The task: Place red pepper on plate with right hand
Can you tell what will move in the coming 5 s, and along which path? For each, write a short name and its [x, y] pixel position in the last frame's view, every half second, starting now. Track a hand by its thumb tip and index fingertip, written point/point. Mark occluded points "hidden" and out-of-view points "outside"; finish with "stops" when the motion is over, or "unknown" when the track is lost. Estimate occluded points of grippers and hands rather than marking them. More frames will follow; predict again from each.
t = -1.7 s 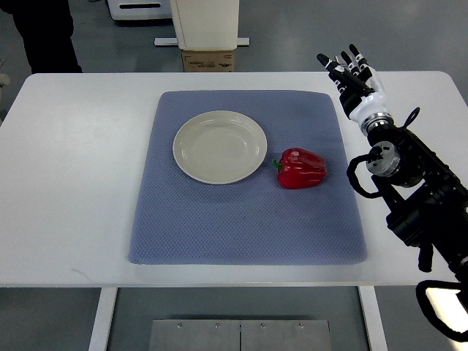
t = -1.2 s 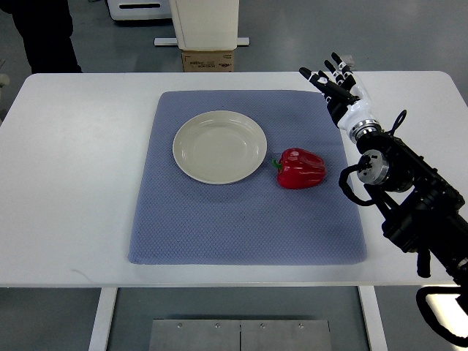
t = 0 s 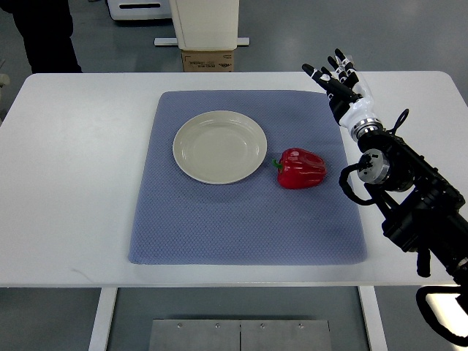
red bell pepper: [301, 168] [301, 168] [301, 168] [301, 168] [301, 168] [301, 168] [301, 168] [301, 168] [301, 168] [301, 168] [289, 156]
black and white robot hand: [303, 66]/[336, 50] [309, 66]/[342, 51] [313, 68]/[345, 51] [311, 75]/[344, 46] [300, 89]/[319, 41] [286, 125]/[285, 65] [290, 162]/[271, 102] [303, 185]/[273, 128] [306, 189]/[277, 136] [309, 186]/[283, 145] [297, 172]/[275, 136]

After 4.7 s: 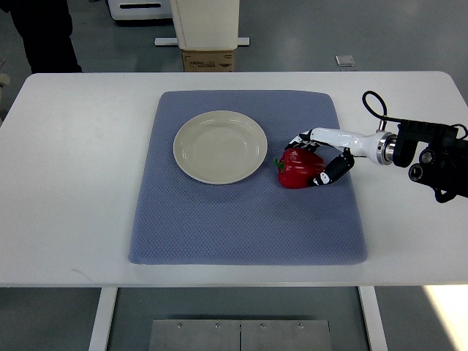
red bell pepper: [301, 167] [280, 148] [259, 129] [240, 114] [225, 118] [214, 125] [218, 142] [221, 151] stops
black and white robot hand: [309, 184]/[285, 148] [289, 164]/[267, 128] [269, 145]/[249, 107] [250, 130]/[232, 92] [234, 134]/[217, 96] [223, 140]/[207, 103] [227, 156]/[211, 120] [229, 165]/[213, 126] [227, 161]/[206, 106] [234, 137]/[222, 77] [272, 97]/[289, 47]

